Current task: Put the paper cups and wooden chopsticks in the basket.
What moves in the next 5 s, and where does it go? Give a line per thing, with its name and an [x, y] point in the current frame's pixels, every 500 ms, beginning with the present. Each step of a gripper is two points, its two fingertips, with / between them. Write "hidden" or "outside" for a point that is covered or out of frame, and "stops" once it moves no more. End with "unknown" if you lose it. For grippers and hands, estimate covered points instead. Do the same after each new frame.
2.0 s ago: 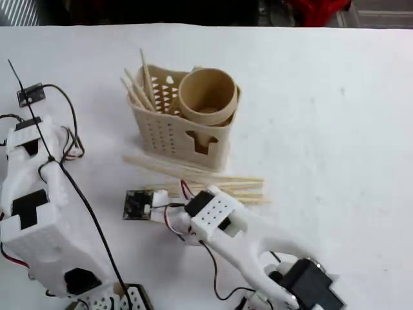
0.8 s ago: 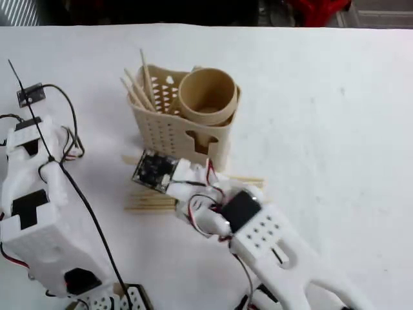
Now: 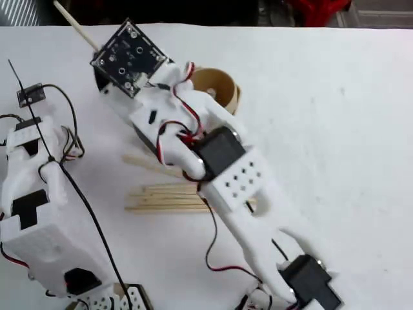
wooden chopstick: [108, 62] [136, 45] [154, 91] stops
wooden chopstick: [199, 200] [199, 200] [199, 200] [199, 200] [199, 200] [199, 200] [199, 200] [199, 200] [200, 200] [199, 199] [190, 193]
left gripper: [50, 138]/[58, 142] [50, 138]/[58, 142] [50, 138]/[58, 142] [55, 130]/[65, 140] [52, 107]/[62, 129] [120, 139]/[120, 165] [181, 180]/[180, 204] [185, 181]/[185, 205] [189, 182]/[189, 205] [192, 184]/[192, 204] [184, 190]/[185, 197]
right gripper: [100, 59]/[106, 54] [123, 28]/[130, 24] [124, 34]/[141, 22] [213, 120]/[227, 110] [268, 202]/[281, 195] [277, 216]/[288, 210] stops

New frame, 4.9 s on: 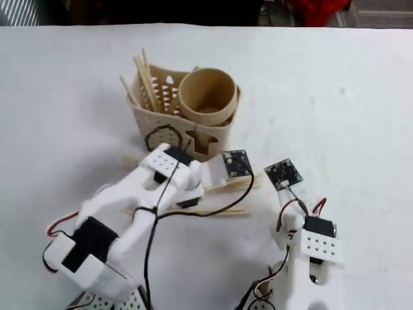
wooden chopstick: [194, 193] [176, 193] [176, 200] [176, 200] [175, 199] [174, 196] [173, 192] [148, 131] [124, 70] [144, 35] [148, 52]
wooden chopstick: [190, 192] [181, 194] stops
wooden chopstick: [192, 194] [185, 198] stops
left gripper: [189, 189]/[190, 196] [161, 192]/[163, 200] [156, 187]/[161, 204] [165, 185]/[172, 206] [177, 189]/[182, 207] [177, 189]/[181, 201] [177, 189]/[179, 195] [148, 127]/[154, 132] [119, 65]/[128, 68] [139, 18]/[149, 20] [143, 49]/[152, 50]

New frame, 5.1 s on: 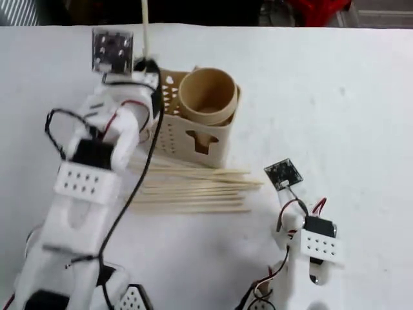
wooden chopstick: hidden hidden hidden [166, 92] [154, 92] stops
wooden chopstick: [147, 58] [155, 69] [163, 81] [171, 92] [159, 92] stops
wooden chopstick: [190, 211] [190, 211] [190, 211] [190, 211] [190, 211] [190, 211] [190, 211] [190, 211] [181, 207] [186, 189] [191, 158]
wooden chopstick: [185, 204] [185, 204] [185, 204] [185, 204] [185, 204] [185, 204] [185, 204] [185, 204] [181, 205] [185, 186] [190, 155]
left gripper: [143, 59]/[151, 59] [140, 67]/[152, 71] [138, 74]/[154, 84] [136, 81]/[155, 96] [148, 132]/[163, 153] [179, 183]/[182, 207] [181, 196]/[183, 216] [181, 198]/[183, 216] [181, 203]/[182, 209] [186, 184]/[187, 190] [187, 154]/[190, 161]

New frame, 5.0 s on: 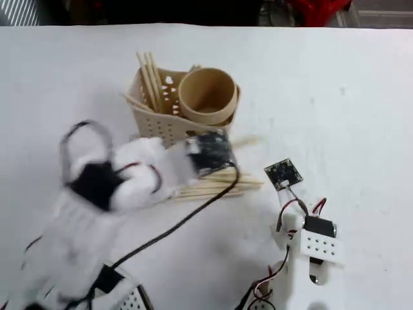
wooden chopstick: [191, 158] [140, 61] [151, 56] [143, 60] [152, 92] stops
wooden chopstick: [190, 155] [137, 60] [148, 56] [140, 60] [164, 90] stops
left gripper: [187, 154]/[190, 161] [134, 65]/[142, 69] [145, 53]/[155, 55] [137, 60]/[148, 60] [125, 57]/[145, 58] [39, 50]/[65, 53] [70, 103]/[87, 107] [68, 108]/[85, 111] stops
right gripper: [277, 216]/[288, 210] [277, 216]/[288, 210] [277, 216]/[288, 210] [277, 216]/[288, 210] [277, 216]/[288, 210] [277, 216]/[288, 210] [273, 207]/[285, 200] [206, 202]/[210, 189] [178, 208]/[179, 193] [181, 204]/[182, 191] [182, 203]/[184, 192]

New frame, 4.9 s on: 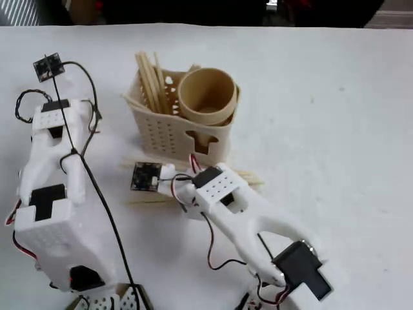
wooden chopstick: [181, 196] [186, 196] [188, 186] [188, 161] [168, 67] [150, 51] [153, 80] [154, 92] stops
right gripper: [182, 203]/[184, 192] [183, 200]/[185, 192] [185, 189]/[187, 183] [187, 165]/[191, 160] [162, 63]/[171, 59] [144, 34]/[153, 30] [155, 62]/[173, 54] [161, 140]/[172, 125] [172, 203]/[176, 187] [176, 205]/[179, 191] [178, 200]/[180, 194]

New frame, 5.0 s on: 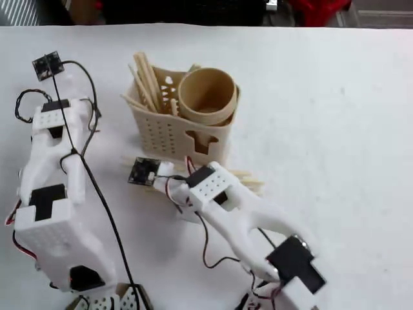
wooden chopstick: [188, 199] [180, 154] [145, 58] [133, 49] hidden [156, 85] stops
right gripper: [178, 200]/[180, 194] [178, 158]/[185, 153] [125, 34]/[132, 29] [117, 32]/[125, 26] [135, 72]/[154, 55] [165, 138]/[179, 121] [174, 162]/[184, 146] [183, 187]/[189, 171] [189, 186]/[194, 170] [187, 180]/[193, 166] [184, 181]/[190, 169]

